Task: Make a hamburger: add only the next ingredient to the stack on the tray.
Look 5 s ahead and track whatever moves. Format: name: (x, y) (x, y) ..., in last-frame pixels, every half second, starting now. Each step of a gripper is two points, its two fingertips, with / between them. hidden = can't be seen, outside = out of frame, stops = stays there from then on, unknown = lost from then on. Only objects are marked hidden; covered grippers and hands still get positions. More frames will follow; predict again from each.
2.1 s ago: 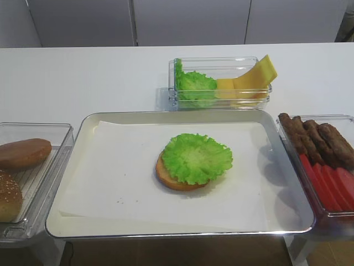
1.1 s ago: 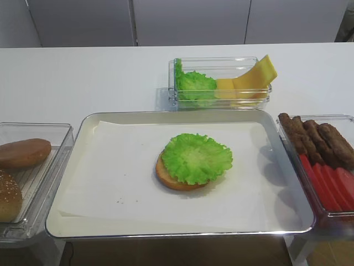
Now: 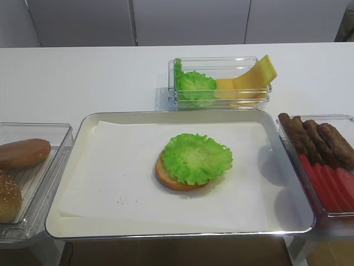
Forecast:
red tomato slice: (318, 182) (318, 182) (318, 182) (318, 182) (319, 182) (319, 182) (323, 178) (337, 147) (301, 92) (263, 97) (231, 121)
robot's right gripper: outside (335, 79)/outside (290, 144)/(323, 140) (297, 168)/(322, 161) (294, 175)/(316, 169) (301, 175)/(310, 172) (307, 172)/(312, 170) (333, 135)/(339, 133) (305, 66)/(311, 64) (214, 96)/(219, 93) (195, 121)/(198, 118)

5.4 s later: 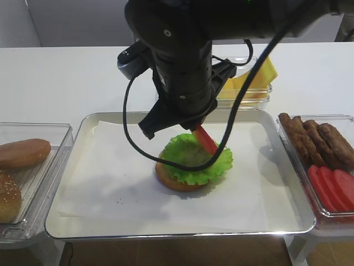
red tomato slice: (205, 139) (203, 143) (202, 148) (192, 154) (186, 160) stops
robot's right gripper: (191, 128)/(194, 125) (188, 132)/(192, 128) (186, 143)/(204, 129) (174, 162)/(209, 136) (176, 139)/(215, 116) (274, 69)/(308, 64) outside outside outside outside outside

